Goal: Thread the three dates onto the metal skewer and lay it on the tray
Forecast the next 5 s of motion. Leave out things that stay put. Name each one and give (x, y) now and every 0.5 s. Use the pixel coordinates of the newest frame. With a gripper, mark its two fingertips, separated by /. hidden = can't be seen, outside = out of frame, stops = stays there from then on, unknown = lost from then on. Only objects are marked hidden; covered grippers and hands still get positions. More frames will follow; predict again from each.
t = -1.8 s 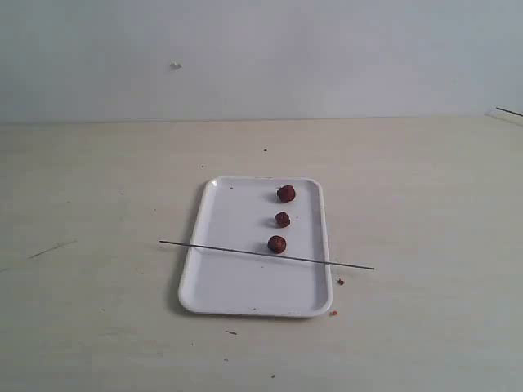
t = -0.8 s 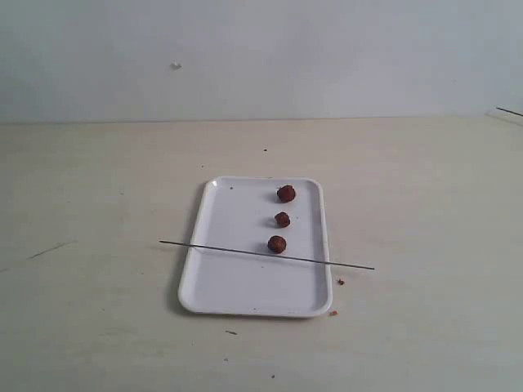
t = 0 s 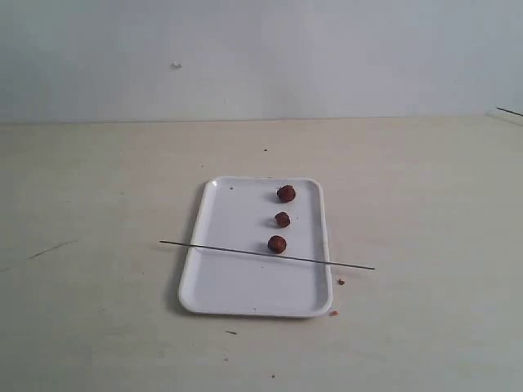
thin metal skewer: (266, 255) (266, 255) (266, 255) (266, 255) (266, 255) (266, 257) (266, 259) (270, 219) (317, 162) (402, 179) (427, 202)
robot's right gripper: outside (361, 232)/(362, 230) (313, 257)/(316, 233) (310, 260)/(313, 236) (306, 283)/(308, 258) (306, 279)/(307, 262) (307, 271)/(307, 269) (307, 236)/(307, 234) (341, 182)/(342, 180) (436, 225)/(437, 224) (455, 264)/(457, 263)

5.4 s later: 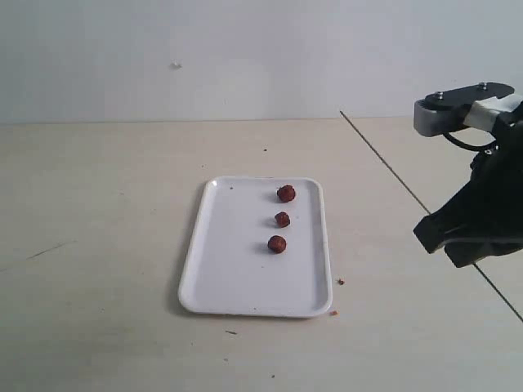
thin metal skewer: (433, 218) (404, 127) (406, 167) (408, 208) (419, 226) (421, 218) stops
robot's left gripper: outside outside (9, 127)/(9, 127) (193, 161)/(197, 161) (246, 197)/(280, 205) (262, 225)/(298, 237) (259, 243)/(295, 253) (258, 247)/(293, 255) (260, 248)/(286, 255) (262, 249)/(282, 254) (265, 230)/(280, 235)
robot's right gripper: (450, 256)/(452, 255) (413, 173)/(415, 173) (430, 182)/(432, 181) (423, 240)/(424, 240) (430, 256)/(431, 255) (431, 248)/(433, 248) stops

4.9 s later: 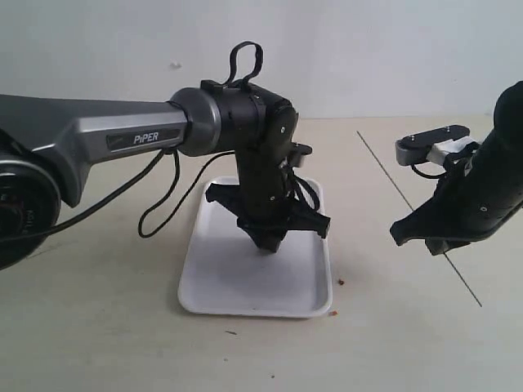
thin metal skewer: (419, 219) (412, 211) (380, 209) (324, 206) (312, 201) (310, 196) (301, 198) (304, 193) (303, 185) (290, 163) (281, 132)
dark red date: hidden hidden hidden (239, 87) (243, 83) (246, 83) (251, 82) (251, 82) (251, 82) (251, 82) (258, 82)
robot's left gripper: (264, 246)/(279, 251) (227, 145)/(242, 147) (224, 134)/(239, 134) (233, 92)/(246, 85) (239, 89)/(251, 81) (243, 90)/(256, 82) (248, 89)/(260, 80) (247, 90)/(260, 81) (247, 90)/(260, 82) (248, 90)/(260, 82) (260, 91)/(273, 83)
robot's right gripper: (430, 249)/(431, 248) (420, 243)/(422, 243) (388, 238)/(390, 238) (322, 245)/(323, 245) (320, 240)/(321, 240) (323, 233)/(324, 233) (311, 239)/(312, 239) (315, 231)/(316, 231) (316, 229)/(317, 229) (301, 209)/(302, 209) (292, 162)/(293, 162)

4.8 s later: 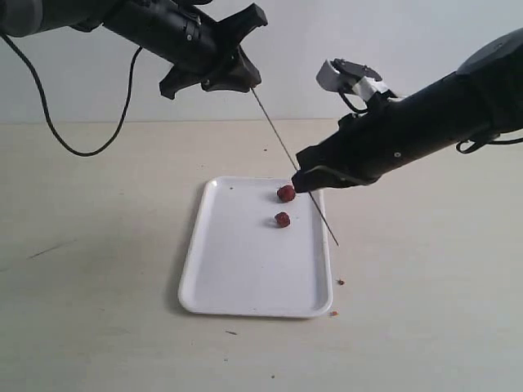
thin metal skewer: (279, 140) (282, 120) (285, 99) (305, 100) (337, 114) (370, 129) (376, 131) stops
dark red date: (253, 80) (266, 84) (280, 88) (303, 96) (331, 106) (359, 116) (364, 118) stops
robot's left gripper: (251, 89)/(263, 81) (279, 98)/(292, 90) (273, 110)/(311, 90) (256, 96)/(294, 78) (251, 105)/(290, 92) (263, 179)/(294, 198) (273, 199)/(299, 226) (272, 210)/(298, 236) stops
robot's right gripper: (294, 181)/(295, 181) (294, 145)/(295, 145) (295, 131)/(296, 131) (306, 139)/(308, 139) (325, 131)/(326, 130) (384, 163)/(385, 163) stops

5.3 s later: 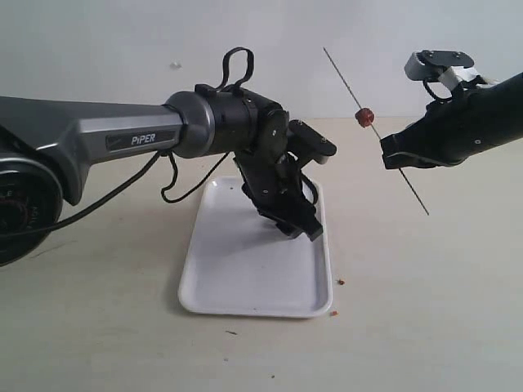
thin metal skewer: (376, 131) (376, 131) (376, 131) (376, 131) (376, 131) (376, 130) (370, 144) (352, 178) (329, 193) (310, 188) (302, 187)
dark red date: (364, 118) (364, 118) (364, 118) (364, 118) (364, 117) (364, 116) (357, 129) (336, 161) (311, 175) (294, 171) (287, 171)
small dark red date: hidden hidden hidden hidden hidden hidden hidden (259, 110) (228, 90) (223, 94) (227, 89)
robot's left gripper: (274, 209)/(300, 235) (278, 216)/(299, 237) (279, 220)/(297, 237) (279, 220)/(296, 235) (280, 219)/(297, 233) (281, 219)/(296, 231) (281, 151)/(299, 161) (263, 102)/(280, 96) (215, 84)/(229, 75) (226, 96)/(238, 85) (227, 94)/(239, 83)
robot's right gripper: (385, 162)/(386, 162) (385, 162)/(386, 162) (385, 162)/(386, 162) (385, 162)/(386, 162) (384, 161)/(386, 161) (384, 161)/(385, 161) (383, 163)/(384, 163) (368, 223)/(369, 223) (340, 222)/(341, 222) (316, 226)/(316, 226) (312, 216)/(313, 216)

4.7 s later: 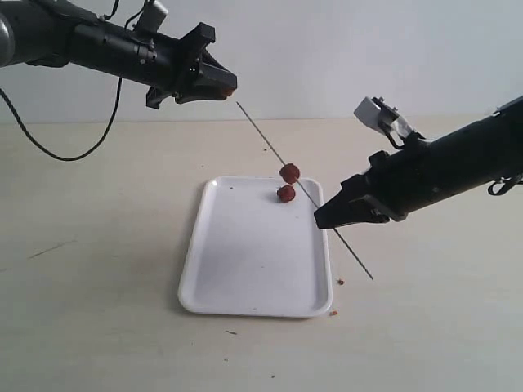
thin metal skewer: (305, 190) (300, 185) (296, 175) (293, 165) (288, 154) (275, 127) (263, 100) (257, 88) (257, 90) (298, 104) (350, 149)
dark red date: (289, 173) (285, 169) (284, 160) (283, 153) (280, 145) (272, 124) (264, 102) (260, 92) (258, 94) (292, 98) (337, 137)
small dark red date: (227, 90) (227, 88) (237, 87) (242, 85) (241, 82) (246, 81) (251, 81) (253, 80) (252, 81) (285, 85) (327, 126)
robot's left gripper: (227, 95)/(239, 83) (227, 92)/(238, 81) (242, 93)/(254, 83) (241, 90)/(253, 79) (239, 83)/(250, 73) (239, 81)/(249, 70) (253, 86)/(264, 76) (257, 93)/(277, 76) (257, 90)/(276, 71) (248, 97)/(275, 73) (258, 137)/(291, 128)
robot's right gripper: (315, 221)/(315, 221) (311, 217)/(311, 217) (309, 212)/(310, 212) (306, 200)/(307, 201) (293, 197)/(294, 197) (276, 172)/(277, 173) (270, 134)/(271, 135) (270, 128)/(270, 129) (269, 132)/(270, 132) (283, 136)/(284, 137) (363, 166)/(363, 166)

